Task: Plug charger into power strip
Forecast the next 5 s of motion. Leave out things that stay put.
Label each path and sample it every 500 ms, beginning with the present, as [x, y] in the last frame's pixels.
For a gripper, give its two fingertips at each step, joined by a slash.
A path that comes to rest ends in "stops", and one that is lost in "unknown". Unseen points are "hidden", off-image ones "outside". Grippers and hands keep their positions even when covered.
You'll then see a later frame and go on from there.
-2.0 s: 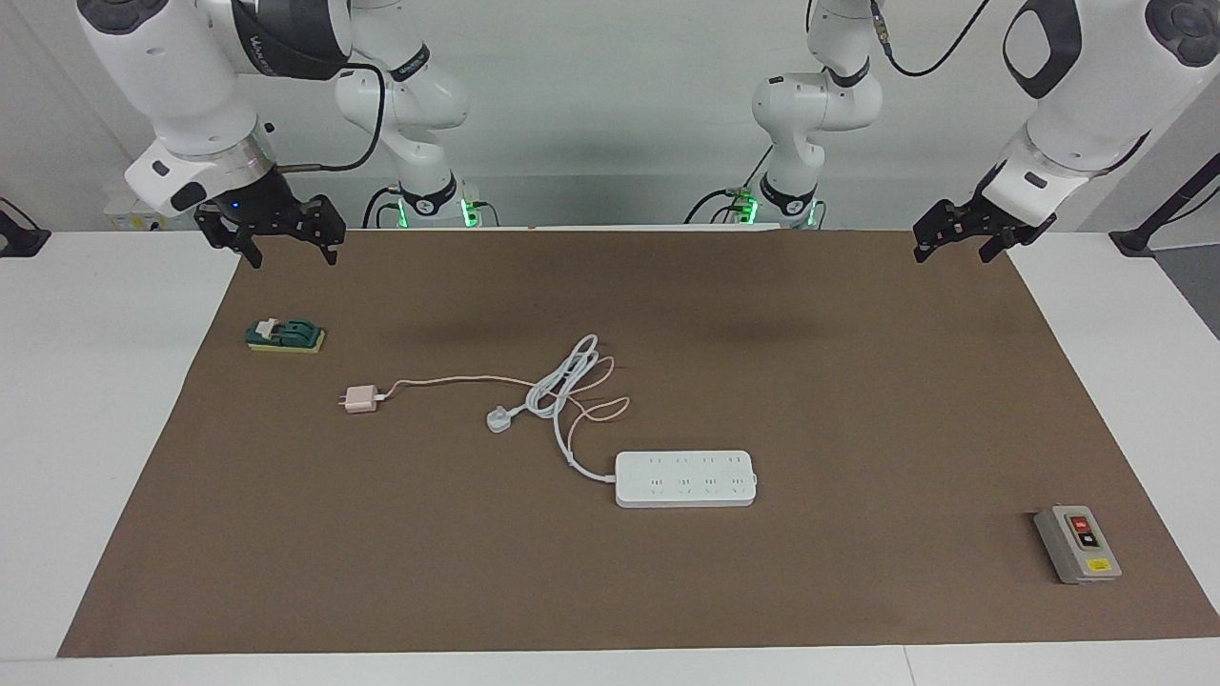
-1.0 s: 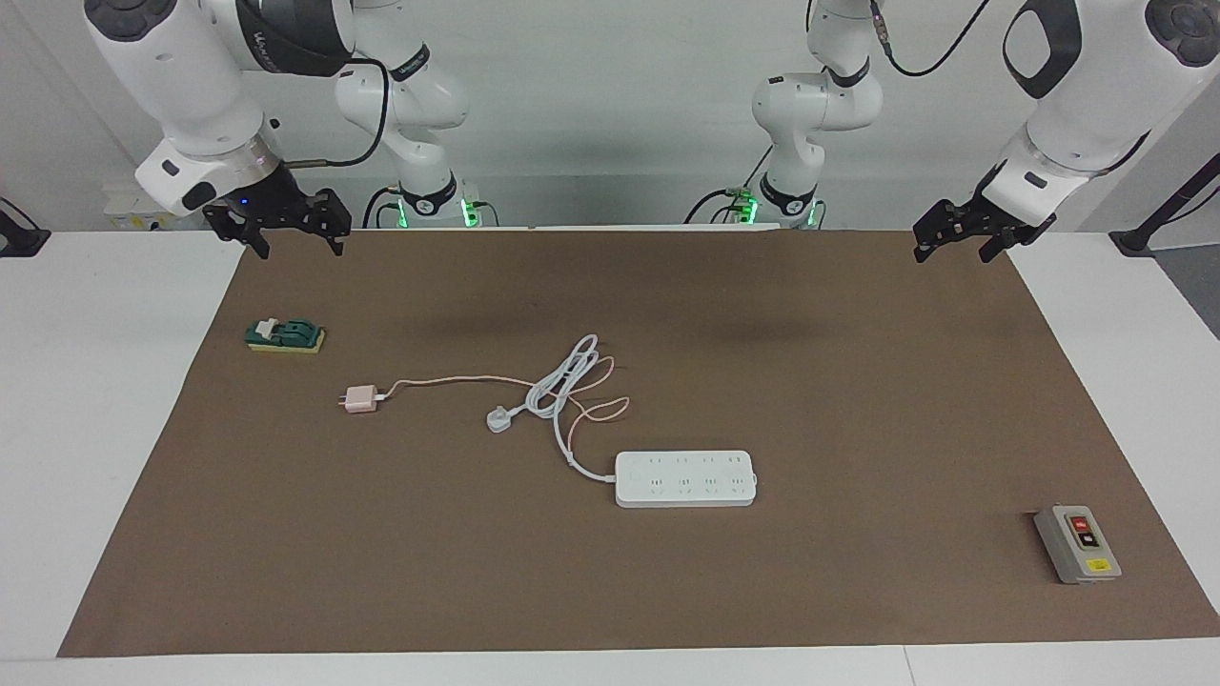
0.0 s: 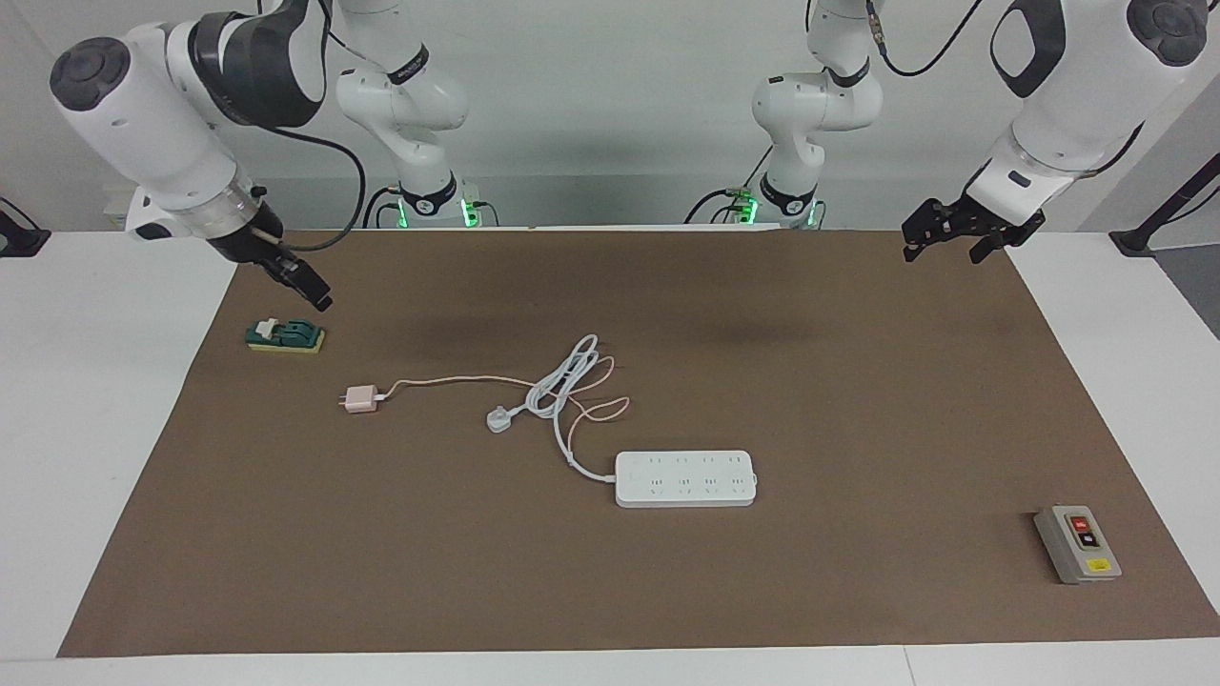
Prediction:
pink charger with cable: [360, 398] [360, 398] [360, 398] [360, 398] [360, 398] [361, 399] [366, 401] [387, 399] [437, 385] [526, 366] [590, 358]
robot's left gripper: [911, 255]/[972, 256] [900, 270]/[960, 274] [869, 283]/[912, 299] [816, 310]/[840, 333] [802, 316]/[816, 343] [788, 322]/[792, 351] [774, 330]/[775, 362] [748, 331]/[745, 367] [711, 346]/[712, 382] [681, 365]/[680, 401] [639, 351]/[639, 390]
robot's right gripper: [283, 276]/[325, 303] [304, 338]/[315, 376] [327, 373]/[325, 414] [340, 388]/[337, 429] [347, 382]/[346, 423] [353, 383]/[352, 423] [362, 395]/[362, 417] [381, 396]/[382, 419] [428, 377]/[430, 403] [513, 359]/[516, 385] [577, 349]/[579, 374]

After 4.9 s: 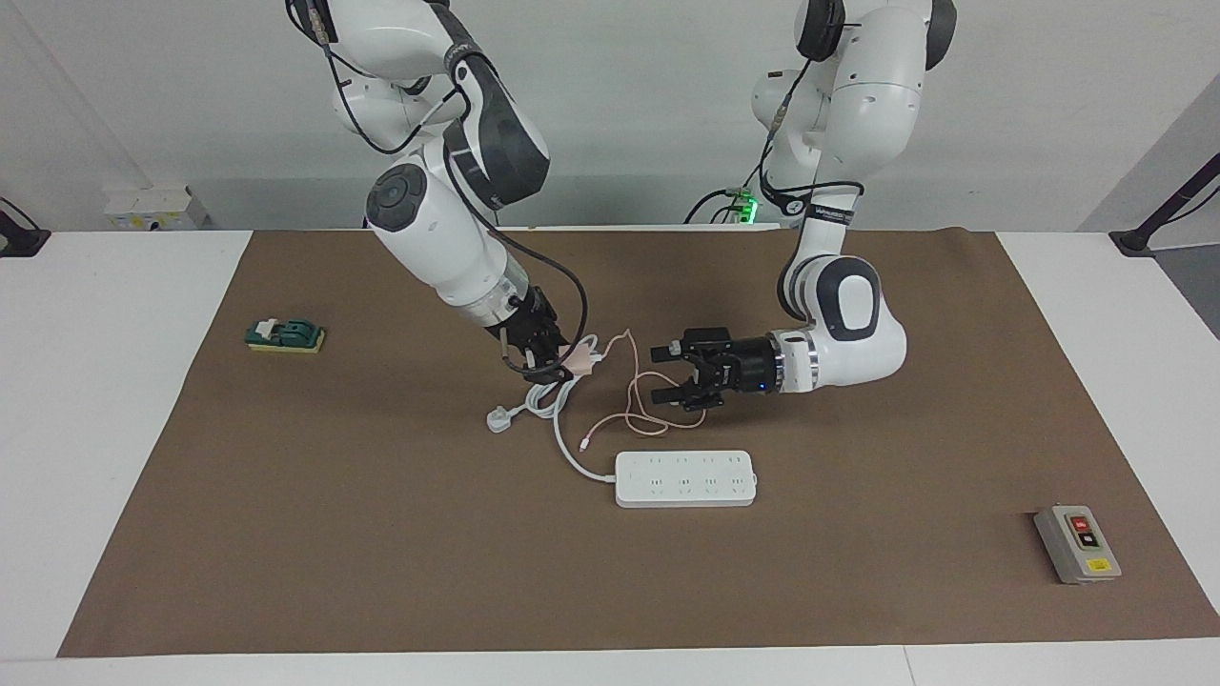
pink charger with cable: [579, 358] [617, 358] [616, 357] [616, 356] [616, 356] [616, 356] [619, 357] [637, 358] [716, 349] [751, 342] [715, 370]
robot's left gripper: [659, 358]/[659, 397] [619, 341]/[620, 380] [633, 346]/[633, 382] [627, 344]/[627, 375] [624, 344]/[624, 372] [618, 341]/[618, 368] [617, 349]/[617, 361] [639, 351]/[639, 364] [736, 335]/[743, 351] [744, 334]/[759, 352] [717, 362]/[730, 377]
robot's right gripper: [564, 351]/[566, 377] [604, 344]/[605, 370] [602, 345]/[604, 371] [602, 345]/[604, 371] [602, 345]/[604, 371] [602, 345]/[604, 371] [602, 346]/[604, 372] [599, 339]/[600, 380] [572, 339]/[574, 391] [458, 329]/[476, 375] [370, 311]/[410, 342]

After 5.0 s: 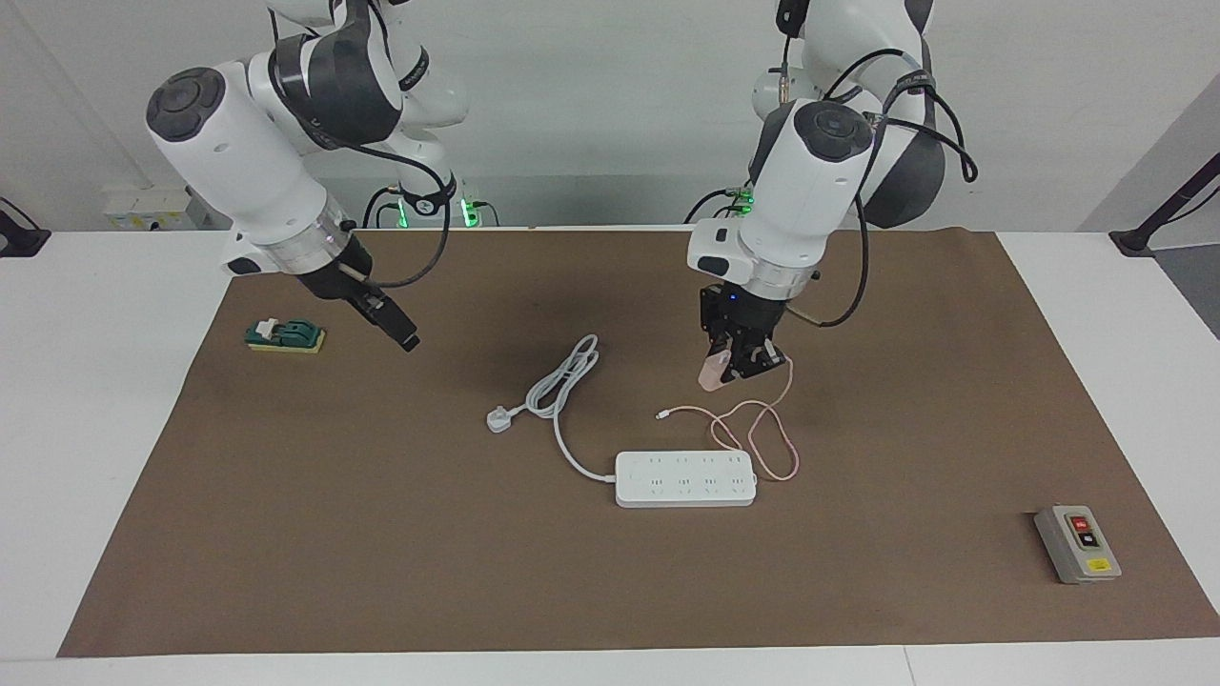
pink charger with cable: [715, 370] [737, 416] [746, 445] [746, 451] [741, 452] [736, 452] stops
robot's left gripper: [717, 362]/[730, 377] [754, 411]/[765, 428] [751, 438]/[762, 454] [748, 443]/[758, 459] [744, 445]/[753, 461] [738, 444]/[746, 459] stops
robot's right gripper: [370, 311]/[410, 342] [319, 288]/[382, 297] [268, 260]/[343, 255] [272, 236]/[344, 231] [277, 246]/[348, 241] stops

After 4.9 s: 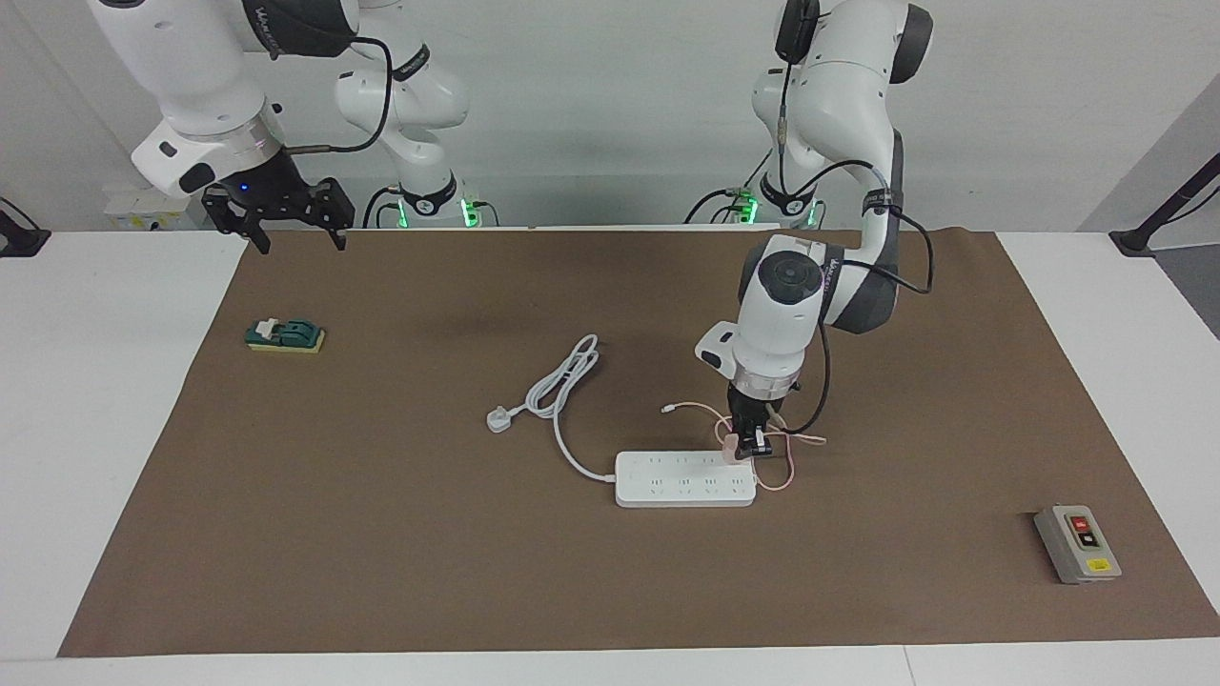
robot's left gripper: [737, 440]/[742, 456] [738, 440]/[742, 456] [738, 440]/[743, 456] [739, 440]/[742, 457] [739, 441]/[742, 457] [739, 441]/[742, 458] [739, 443]/[742, 460] [739, 446]/[739, 463] [738, 446]/[738, 464] [724, 440]/[724, 487] [744, 387]/[761, 440]

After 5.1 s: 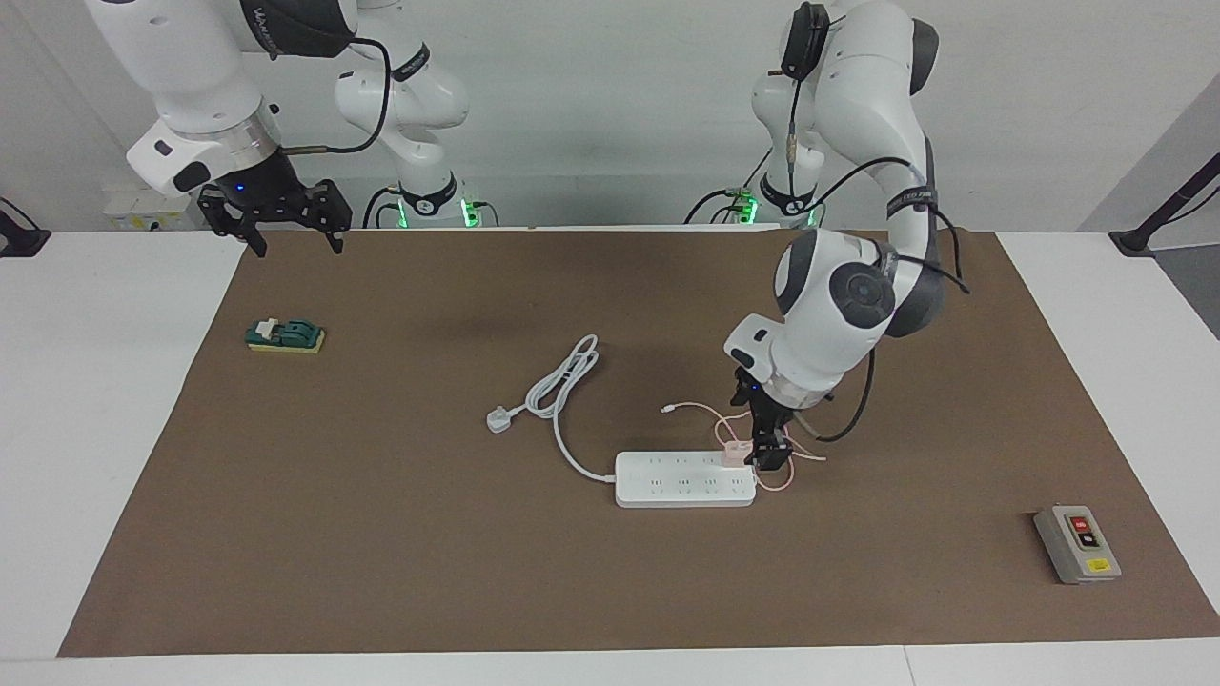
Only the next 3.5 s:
robot's left gripper: [755, 358]/[778, 411] [849, 284]/[899, 332] [883, 259]/[951, 287] [885, 267]/[953, 274] [883, 263]/[947, 263] [903, 248]/[963, 244] [900, 238]/[959, 235] [917, 244]/[975, 239]

